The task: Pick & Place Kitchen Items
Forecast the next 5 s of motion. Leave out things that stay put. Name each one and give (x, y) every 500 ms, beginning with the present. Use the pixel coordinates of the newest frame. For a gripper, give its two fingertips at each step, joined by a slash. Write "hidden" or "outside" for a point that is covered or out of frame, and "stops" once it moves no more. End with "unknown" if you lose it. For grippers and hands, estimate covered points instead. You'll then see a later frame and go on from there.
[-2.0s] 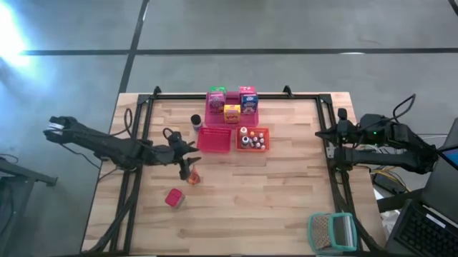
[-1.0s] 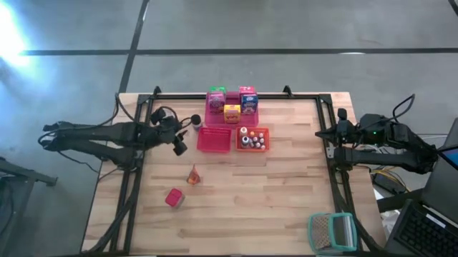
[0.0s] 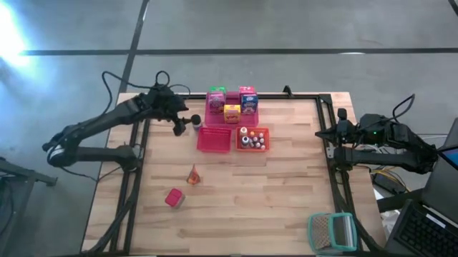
black-capped spice bottle: (197, 123) (197, 123) (197, 123) (196, 121) (195, 119) (199, 119) (210, 127) (220, 135) (222, 134) stops
robot's left gripper: (188, 109)/(192, 119) (192, 115)/(196, 125) (196, 115)/(200, 125) (197, 115)/(201, 124) (197, 115)/(200, 123) (194, 106)/(197, 114) (211, 119)/(213, 130) (221, 125)/(222, 135) (223, 125)/(225, 134) (225, 125)/(227, 135) (223, 121)/(225, 134)

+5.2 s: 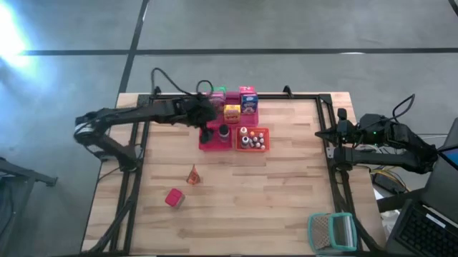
robot's left gripper: (215, 117)/(218, 130) (187, 124)/(194, 136) (177, 154)/(187, 164) (164, 174)/(176, 182) (162, 187)/(175, 193) (163, 189)/(175, 198) (165, 194)/(178, 202) (166, 196)/(178, 205) (168, 197)/(179, 206) stops

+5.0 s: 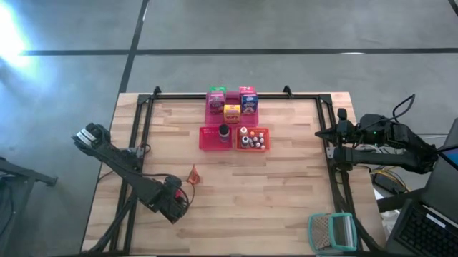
red-lidded container: (175, 198) (172, 192) (170, 164) (188, 147) (208, 136) (218, 138) stops
robot's left gripper: (170, 196)/(179, 203) (167, 192)/(176, 199) (165, 161)/(173, 168) (182, 136)/(188, 144) (209, 129)/(212, 139) (223, 133)/(224, 143) (225, 134)/(226, 144) (223, 134)/(224, 144) (223, 135)/(224, 145) (226, 138)/(226, 148) (226, 136)/(226, 148)

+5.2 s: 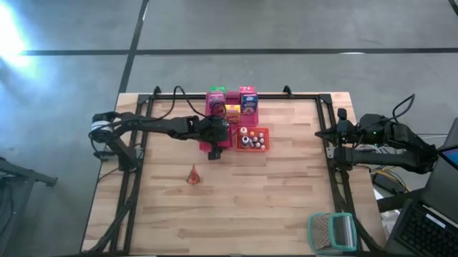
robot's left gripper: (227, 134)/(228, 147) (228, 130)/(228, 142) (223, 126)/(224, 139) (224, 145)/(225, 148) (223, 150)/(223, 151) (223, 147)/(223, 147) (223, 151)/(223, 151) (220, 151)/(220, 151) (205, 147)/(206, 148) (191, 155)/(197, 162) (185, 165)/(192, 169)

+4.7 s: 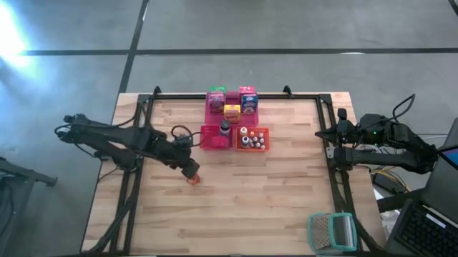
orange triangular packet: (193, 176) (193, 176) (193, 176) (193, 176) (192, 175) hidden hidden (204, 121) (206, 129) (208, 134) (207, 136)
robot's left gripper: (190, 162)/(196, 167) (183, 165)/(191, 170) (185, 167)/(193, 172) (187, 169)/(194, 174) (191, 170)/(191, 171) (188, 158)/(188, 158) (192, 121)/(192, 121) (199, 116)/(199, 116) (203, 124)/(203, 124) (207, 130)/(207, 130) (208, 125)/(211, 131)

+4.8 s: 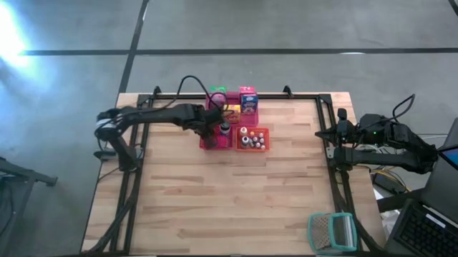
robot's left gripper: (209, 129)/(210, 131) (206, 122)/(210, 128) (199, 114)/(203, 120) (192, 109)/(197, 115) (202, 115)/(205, 123) (213, 126)/(215, 134) (217, 138)/(218, 146) (208, 138)/(210, 145) (208, 140)/(211, 148) (216, 137)/(218, 150) (216, 137)/(218, 149)

